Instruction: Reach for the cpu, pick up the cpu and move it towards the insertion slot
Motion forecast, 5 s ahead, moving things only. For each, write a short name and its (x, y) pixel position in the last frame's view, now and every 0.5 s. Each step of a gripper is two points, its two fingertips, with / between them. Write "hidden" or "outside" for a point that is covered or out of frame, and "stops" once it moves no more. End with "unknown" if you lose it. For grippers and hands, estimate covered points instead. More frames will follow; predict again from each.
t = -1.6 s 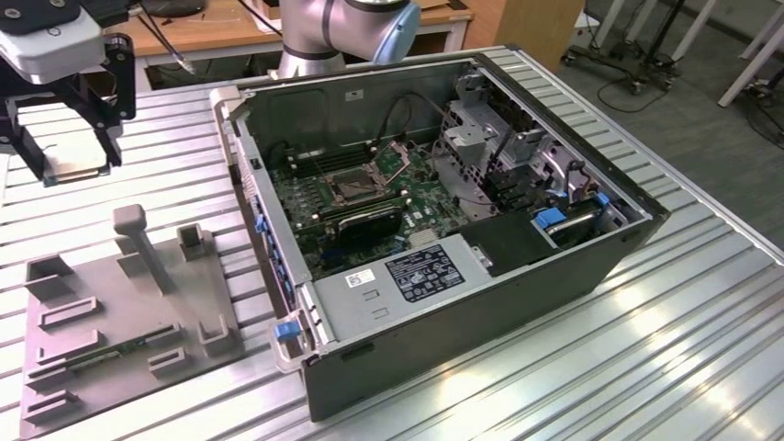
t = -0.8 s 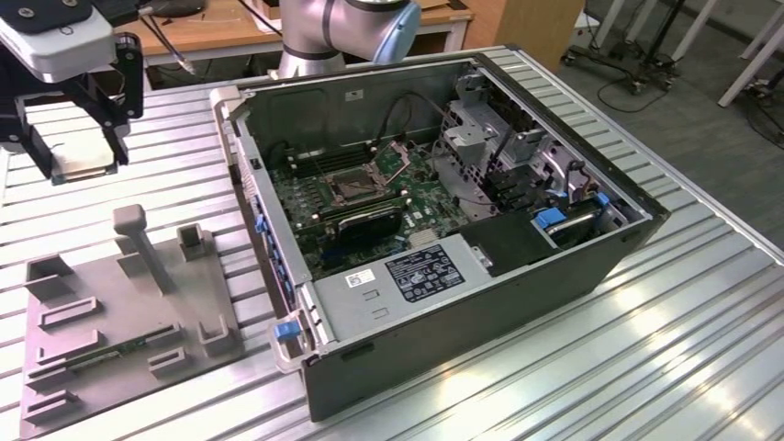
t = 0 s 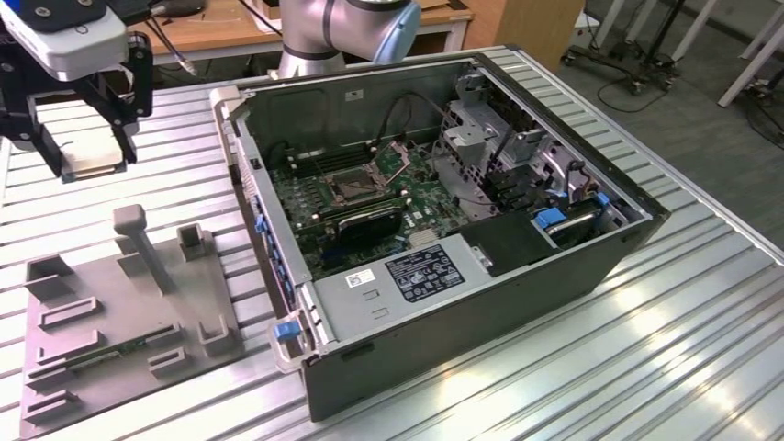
silver square CPU: (92, 158) (98, 157) (103, 157) (109, 156) (115, 155) (120, 154) (122, 153) (127, 152) (131, 151) (136, 151) (140, 150)
black two-finger gripper: (62, 173)/(129, 159) (69, 172)/(134, 158) (75, 171)/(140, 157) (81, 170)/(146, 156) (87, 169)/(152, 156) (90, 169)/(155, 155) (93, 168)/(158, 154) (98, 167)/(162, 154) (102, 166)/(166, 153) (106, 165)/(170, 152) (112, 164)/(174, 151)

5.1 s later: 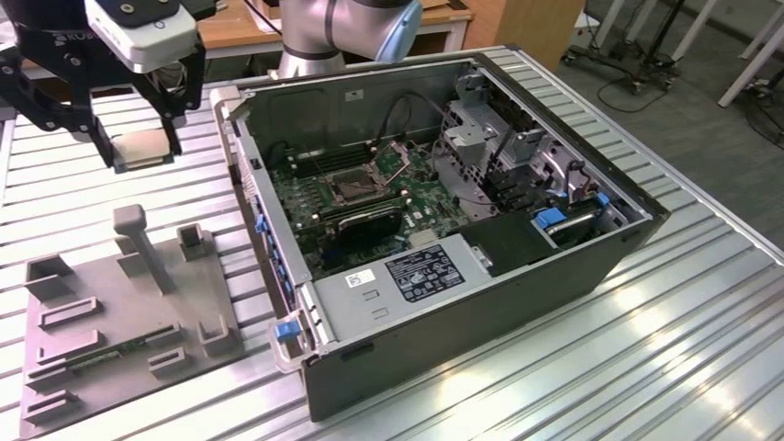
silver square CPU: (141, 149) (145, 149) (150, 148) (154, 148) (157, 147) (162, 146) (168, 145) (173, 145) (177, 144) (183, 143) (188, 142)
black two-finger gripper: (113, 164)/(175, 151) (117, 163)/(180, 150) (122, 163)/(184, 149) (126, 162)/(188, 149) (130, 161)/(192, 148) (134, 160)/(196, 147) (141, 159)/(201, 147) (146, 158)/(206, 146) (150, 157)/(210, 145) (156, 156)/(215, 144) (161, 155)/(220, 143)

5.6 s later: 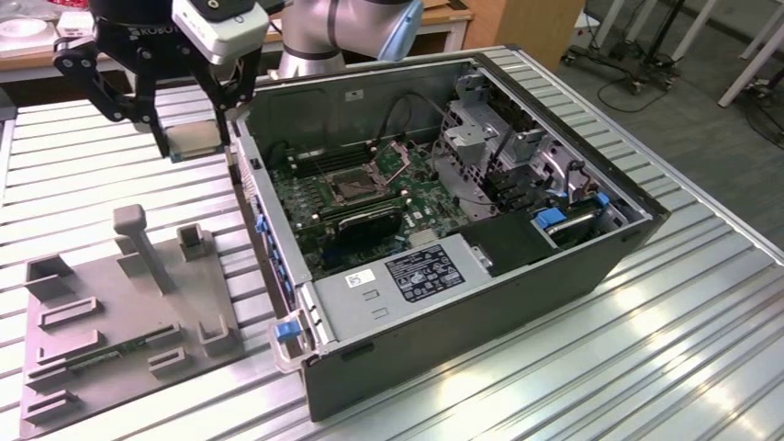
silver square CPU: (194, 141) (198, 139) (203, 138) (209, 137) (215, 136) (220, 135) (225, 135) (229, 134) (234, 133) (239, 132) (243, 131)
black two-finger gripper: (168, 154)/(225, 142) (173, 154)/(230, 142) (179, 152)/(235, 141) (184, 151)/(241, 139) (190, 150)/(246, 138) (195, 149)/(251, 138) (201, 148)/(256, 137) (205, 147)/(260, 136) (209, 146)/(265, 135) (214, 146)/(269, 133) (220, 144)/(273, 133)

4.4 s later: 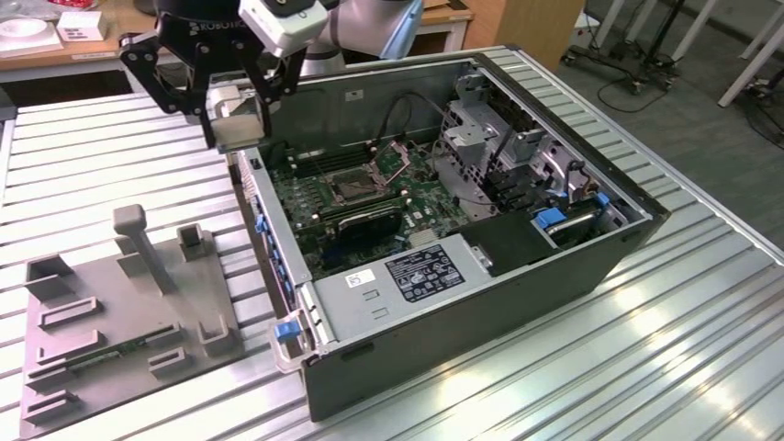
silver square CPU: (238, 132) (242, 131) (247, 130) (252, 129) (258, 127) (263, 126) (267, 126) (271, 125) (275, 124) (282, 123) (288, 122)
black two-finger gripper: (213, 146)/(268, 134) (219, 144)/(272, 133) (224, 143)/(276, 132) (229, 142)/(281, 131) (235, 141)/(286, 130) (239, 140)/(291, 129) (244, 139)/(295, 128) (248, 138)/(299, 128) (253, 137)/(303, 127) (260, 136)/(309, 126) (266, 134)/(315, 125)

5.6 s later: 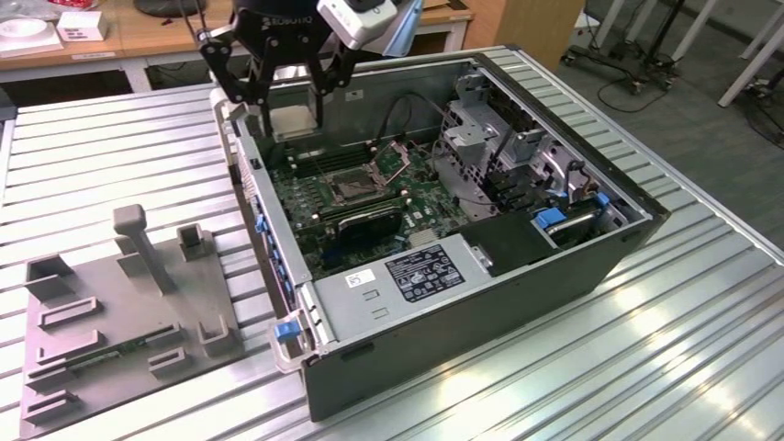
silver square CPU: (293, 121) (294, 121) (295, 120) (297, 120) (299, 119) (301, 119) (303, 118) stops
black two-finger gripper: (271, 134)/(318, 124) (272, 133)/(320, 123) (273, 133)/(322, 123) (274, 132)/(323, 122) (277, 131)/(325, 122) (279, 131)/(326, 121) (281, 130)/(328, 120) stops

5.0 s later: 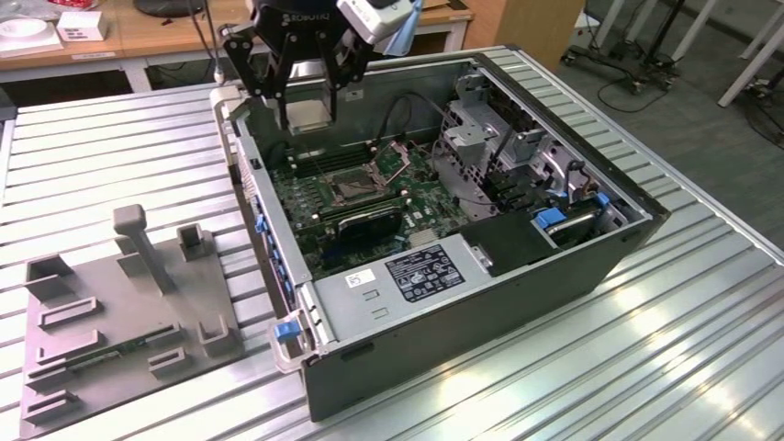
silver square CPU: (307, 115) (312, 110) (315, 107) (317, 104) (318, 100) (320, 97) (322, 93) (328, 89) (334, 86) (341, 83) (348, 80)
black two-finger gripper: (285, 127)/(332, 119) (292, 123)/(337, 114) (294, 119)/(340, 110) (296, 116)/(341, 106) (298, 113)/(342, 104) (300, 108)/(343, 100) (302, 104)/(344, 96) (308, 100)/(349, 93) (316, 97)/(355, 90) (323, 93)/(361, 87) (330, 90)/(368, 83)

